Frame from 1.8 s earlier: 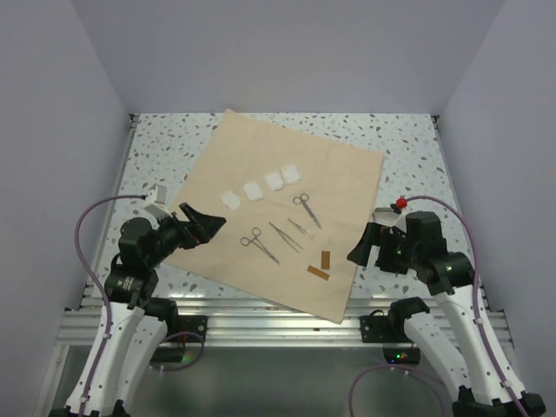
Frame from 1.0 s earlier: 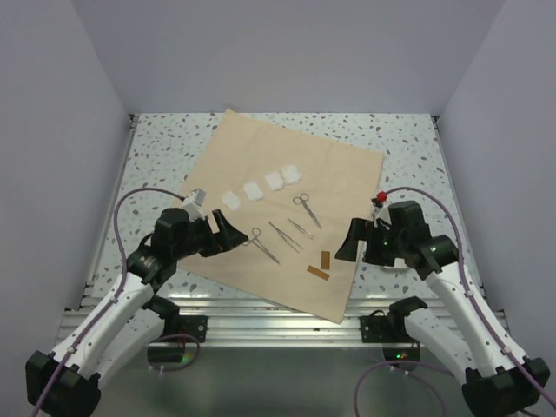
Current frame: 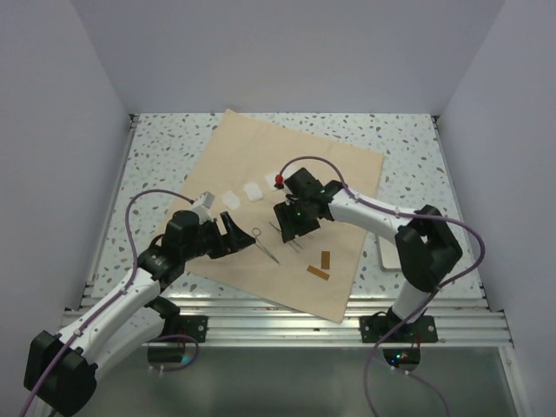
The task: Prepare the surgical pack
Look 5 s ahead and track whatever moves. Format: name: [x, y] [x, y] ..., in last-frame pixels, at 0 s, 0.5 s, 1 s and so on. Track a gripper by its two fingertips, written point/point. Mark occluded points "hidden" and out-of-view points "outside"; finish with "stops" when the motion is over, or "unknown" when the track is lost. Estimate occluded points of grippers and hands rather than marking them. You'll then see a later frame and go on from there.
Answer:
long steel tweezers: [286, 236] [286, 236] [286, 236] [285, 244] [281, 259] [327, 229] [377, 219] [390, 228] [386, 235] [383, 237] [382, 238]
robot's left gripper: [237, 245]/[254, 240] [237, 246]/[254, 241] [240, 244]/[253, 240] [251, 239]/[264, 237] [262, 236]/[268, 238] [255, 226]/[265, 227] [262, 228]/[272, 230] [263, 231]/[272, 233] [260, 234]/[270, 235] [256, 236]/[268, 235] [249, 235]/[265, 229]
robot's right gripper: [285, 240]/[298, 234] [280, 236]/[289, 230] [283, 237]/[288, 234] [283, 240]/[284, 240] [280, 259]/[280, 259] [323, 229]/[323, 229] [379, 216]/[379, 216] [391, 230]/[391, 230] [387, 237]/[389, 236] [379, 235]/[387, 233] [369, 218]/[387, 213]

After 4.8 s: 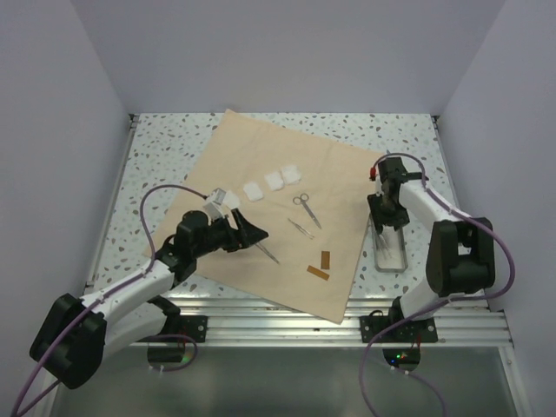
ring-handled steel forceps: [260, 245] [260, 245] [260, 245] [260, 245] [260, 245] [260, 245] [260, 247] [262, 247] [268, 245] [272, 244] [278, 242]
robot's left gripper: [253, 236]/[267, 233] [254, 238]/[274, 231] [267, 239]/[281, 231] [261, 252]/[271, 245] [261, 256]/[269, 250] [263, 256]/[269, 252] [265, 255]/[267, 254] [267, 255]/[269, 255] [270, 253]/[271, 253] stops
robot's right gripper: [380, 231]/[394, 228] [351, 212]/[373, 209] [343, 210]/[366, 209] [337, 214]/[360, 212] [336, 215]/[358, 212] [335, 215]/[358, 212] [334, 215]/[357, 212] [327, 222]/[345, 221] [296, 232]/[310, 234] [273, 244]/[285, 246] [271, 242]/[271, 242]

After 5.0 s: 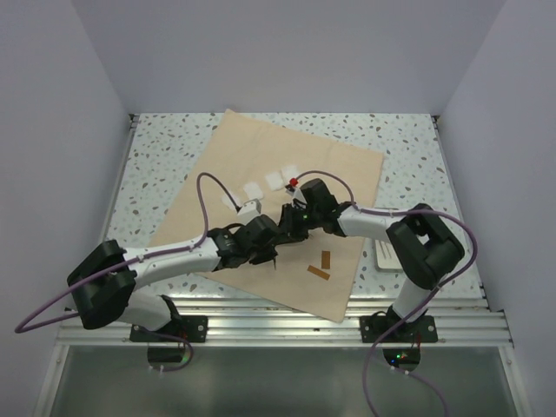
ring-handled steel forceps: [274, 243] [319, 226] [365, 208] [381, 219] [383, 227] stops
robot's left gripper: [273, 252]/[274, 252] [261, 250]/[283, 245] [249, 238]/[271, 234] [261, 242]/[279, 240] [261, 243]/[279, 242] [261, 243]/[279, 242] [261, 246]/[279, 244] [266, 239]/[284, 234] [294, 230]/[310, 222] [292, 235]/[306, 226] [294, 234]/[305, 227]
robot's right gripper: [271, 242]/[272, 243] [281, 239]/[281, 239] [368, 201]/[368, 201] [387, 220]/[387, 220] [381, 228]/[381, 228] [379, 229]/[385, 230] [360, 212]/[374, 212] [317, 223]/[328, 221] [352, 196]/[364, 196] [355, 201]/[368, 202] [355, 200]/[367, 201]

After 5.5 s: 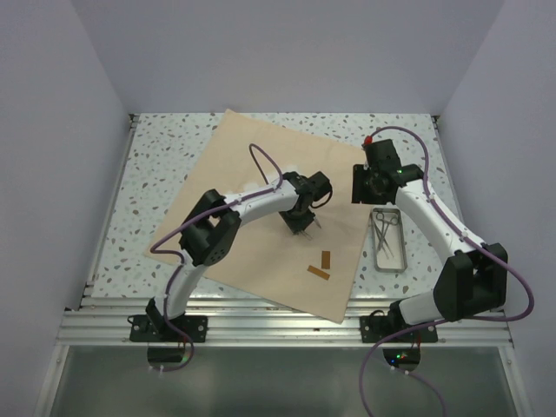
short steel tweezers: [301, 229] [296, 232] [310, 228] [318, 226] [328, 225] [382, 220] [395, 226] [396, 232] stops
robot's left gripper: [297, 232]/[302, 229] [296, 231]/[296, 231] [311, 225]/[311, 225] [318, 223]/[318, 223] [310, 222]/[324, 220] [290, 222]/[304, 221] [290, 227]/[303, 227] [289, 227]/[302, 227] [290, 227]/[302, 227] [290, 228]/[302, 227] [286, 219]/[302, 216]
robot's right gripper: [354, 200]/[367, 201] [349, 202]/[362, 202] [321, 204]/[335, 207] [309, 210]/[317, 211] [318, 213]/[319, 214] [384, 206]/[385, 206] [396, 222]/[397, 222] [392, 225]/[392, 225] [383, 224]/[383, 224] [387, 227]/[387, 227] [359, 201]/[368, 201]

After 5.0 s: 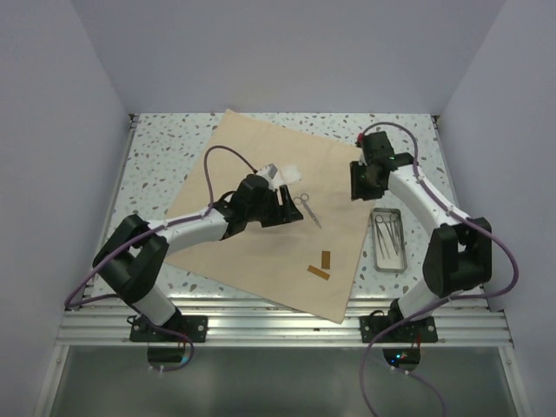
steel scissors: [307, 208] [307, 208] [308, 208] [315, 208] [342, 207] [381, 211] [390, 228] [388, 232] stops
robot's left gripper: [285, 219]/[301, 216] [270, 224]/[287, 218] [269, 222]/[286, 216] [268, 224]/[285, 218] [267, 226]/[284, 220] [271, 226]/[287, 221] [272, 229]/[288, 225] [284, 245]/[299, 240] [287, 260]/[303, 253] [299, 269]/[311, 264] [305, 269]/[312, 266]
robot's right gripper: [353, 199]/[363, 199] [314, 214]/[324, 211] [313, 220]/[320, 218] [316, 218]/[318, 217] [320, 208]/[322, 208] [383, 214]/[385, 214] [392, 233]/[395, 232] [389, 235]/[391, 234] [383, 232]/[396, 230] [363, 216]/[377, 214] [353, 215]/[367, 214]

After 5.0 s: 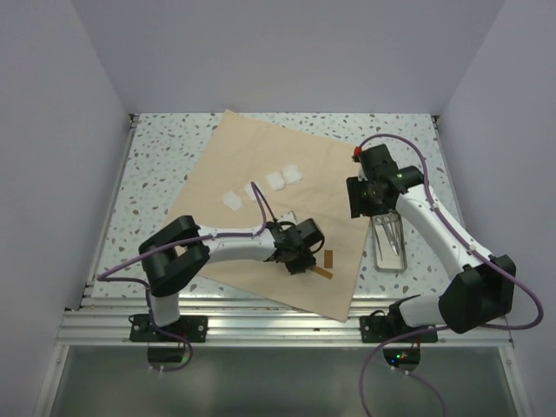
robot's left gripper: [305, 269]/[312, 266] [305, 269]/[310, 266] [312, 257]/[321, 255] [317, 257]/[332, 258] [323, 254]/[336, 256] [320, 255]/[333, 256] [321, 255]/[332, 257] [320, 257]/[332, 258] [321, 259]/[333, 261] [325, 260]/[332, 261] [317, 256]/[324, 257]
robot's right gripper: [353, 215]/[367, 214] [352, 215]/[367, 214] [351, 216]/[367, 214] [369, 198]/[392, 197] [369, 198]/[392, 198] [367, 198]/[390, 198] [365, 199]/[389, 198] [363, 200]/[387, 199] stops

